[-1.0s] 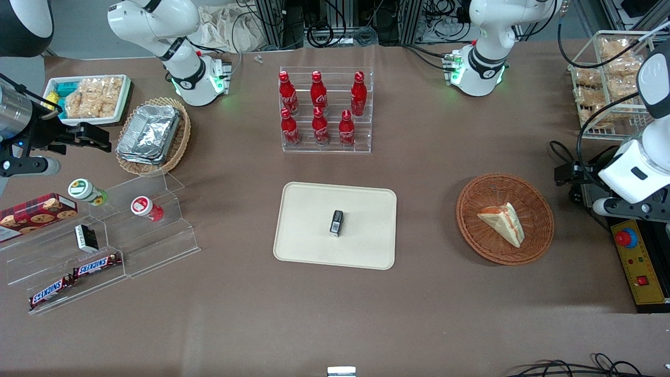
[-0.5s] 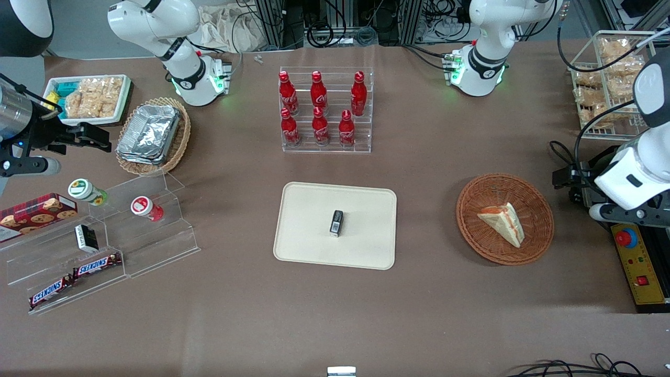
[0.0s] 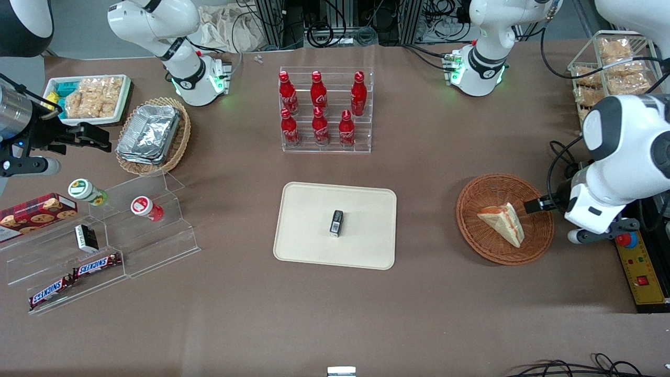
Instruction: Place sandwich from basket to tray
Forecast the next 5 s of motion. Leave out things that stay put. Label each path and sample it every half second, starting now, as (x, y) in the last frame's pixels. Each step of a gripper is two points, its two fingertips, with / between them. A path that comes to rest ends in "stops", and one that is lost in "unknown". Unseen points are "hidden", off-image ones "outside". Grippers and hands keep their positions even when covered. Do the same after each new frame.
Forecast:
wrapped triangular sandwich: (504, 223) (504, 223) (504, 223) (504, 223) (505, 224) (527, 223) (505, 220) (428, 220) hidden hidden (383, 229)
gripper: (530, 214)/(563, 205) (523, 228)/(546, 209) (506, 235)/(526, 215) (497, 229)/(518, 210) (499, 226)/(511, 215) (528, 224)/(534, 218) (513, 217)/(519, 213) (405, 215)/(411, 214) (380, 223)/(385, 223) (376, 227)/(391, 226) (416, 230)/(449, 222)

